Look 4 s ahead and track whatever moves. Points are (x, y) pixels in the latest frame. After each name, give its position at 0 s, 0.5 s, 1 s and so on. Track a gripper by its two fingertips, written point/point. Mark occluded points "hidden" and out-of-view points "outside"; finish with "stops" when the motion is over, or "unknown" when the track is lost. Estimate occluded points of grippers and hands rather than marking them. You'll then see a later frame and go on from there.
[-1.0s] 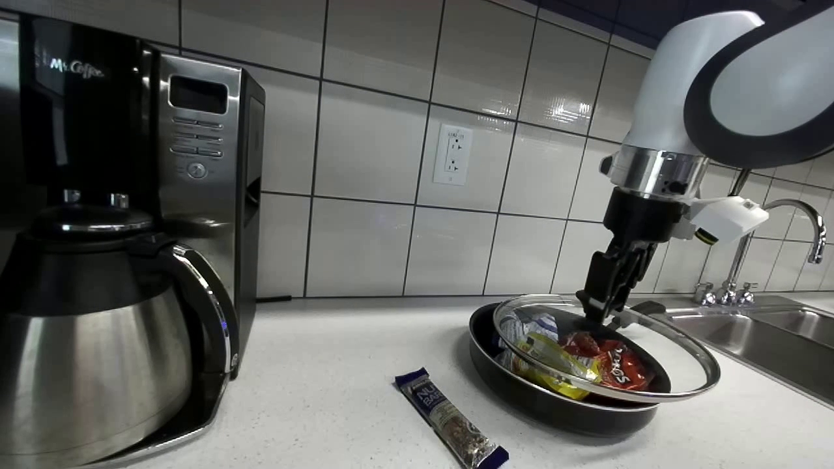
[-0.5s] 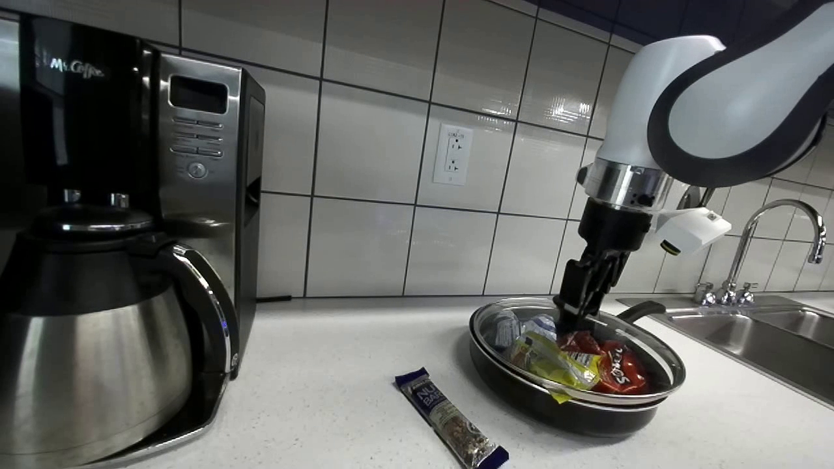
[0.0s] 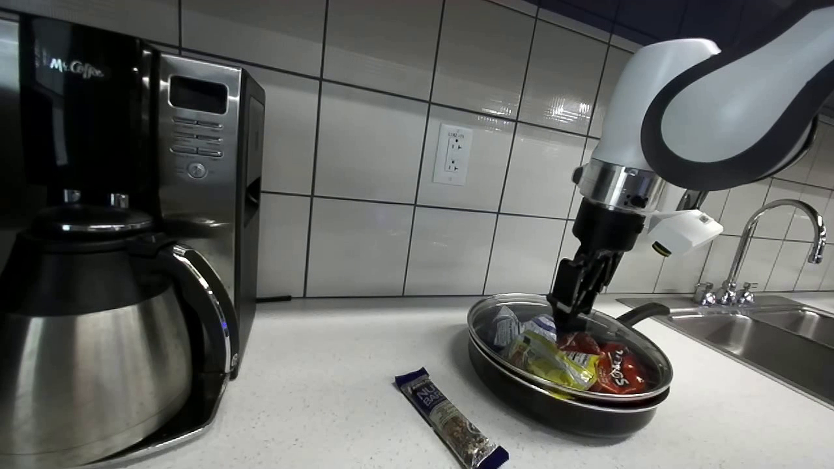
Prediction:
gripper: (579, 311)/(562, 324) (578, 317)/(561, 330) (580, 318)/(562, 332) (585, 316)/(560, 335) (596, 310)/(572, 330) (617, 316)/(597, 341) (648, 323)/(634, 355) (666, 330)/(657, 366) (666, 330)/(657, 367)

